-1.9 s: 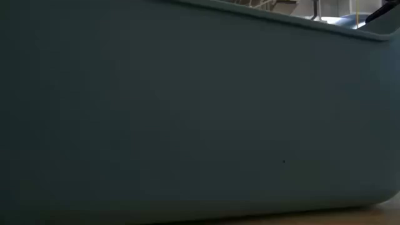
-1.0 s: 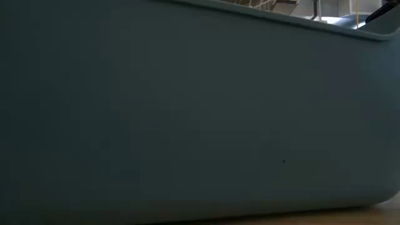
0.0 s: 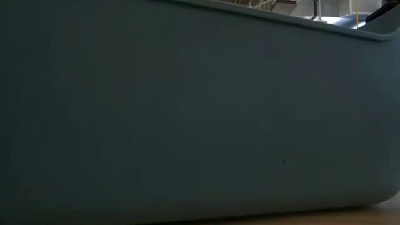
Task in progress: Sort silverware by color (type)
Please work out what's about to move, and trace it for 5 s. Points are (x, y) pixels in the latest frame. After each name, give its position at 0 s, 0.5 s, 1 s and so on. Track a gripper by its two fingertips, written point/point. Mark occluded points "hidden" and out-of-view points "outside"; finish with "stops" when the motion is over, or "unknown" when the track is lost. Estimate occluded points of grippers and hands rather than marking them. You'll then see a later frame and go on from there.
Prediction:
robot gripper: outside (353, 53)/(369, 56) (344, 69)/(362, 72) (328, 65)/(351, 68) (316, 69)/(341, 72) (306, 103)/(331, 106) (306, 103)/(322, 106) (297, 90)/(310, 92) (287, 76)/(299, 78) (278, 63)/(288, 64) (262, 58)/(272, 60)

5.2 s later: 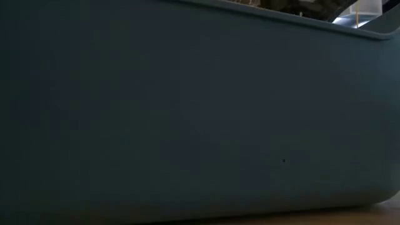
robot gripper: (256, 56)/(266, 58) (256, 83)/(266, 85) (256, 94)/(272, 96) (256, 94)/(275, 96) (269, 80)/(289, 82) (282, 65)/(303, 68) (288, 70)/(309, 73) (288, 95)/(307, 98) (288, 104)/(306, 106) (290, 108)/(306, 110) (291, 112)/(306, 114)

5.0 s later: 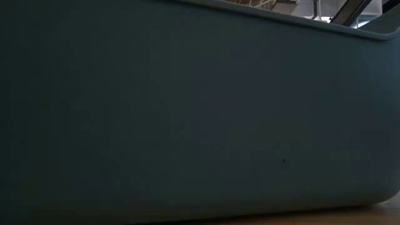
robot gripper: (291, 112)/(306, 114) (290, 112)/(303, 114) (289, 112)/(300, 114) (288, 112)/(297, 114) (282, 103)/(292, 105) (277, 94)/(286, 96) (272, 84)/(281, 86) (272, 81)/(281, 83) (266, 50)/(275, 52) (275, 43)/(284, 45) (275, 41)/(284, 43)

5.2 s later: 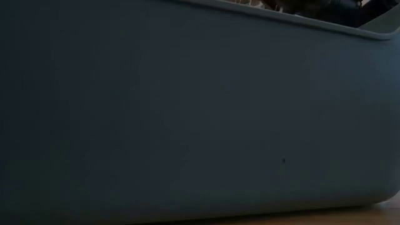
robot gripper: (275, 41)/(284, 43) (270, 41)/(279, 43) (264, 41)/(273, 43) (258, 42)/(268, 44) (253, 44)/(262, 46) (252, 44)/(261, 46) (250, 44)/(260, 46) (248, 44)/(262, 46) (242, 44)/(265, 47) (241, 44)/(266, 47) (246, 34)/(271, 37)

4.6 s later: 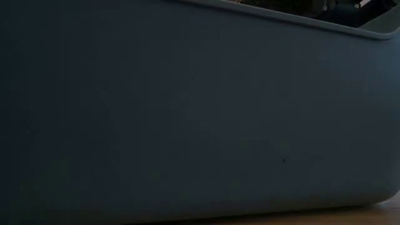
robot gripper: (241, 44)/(266, 47) (247, 31)/(272, 34) (275, 9)/(300, 13) outside outside outside outside outside outside outside outside

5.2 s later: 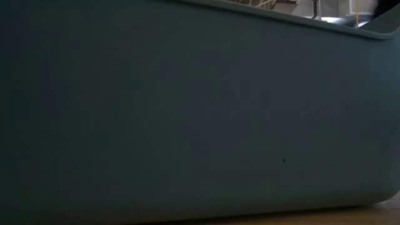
robot gripper: outside (256, 31)/(281, 34) (247, 36)/(272, 39) (238, 40)/(263, 43) (235, 44)/(259, 47) (251, 45)/(275, 48) (268, 46)/(291, 49) (281, 47)/(303, 50) stops

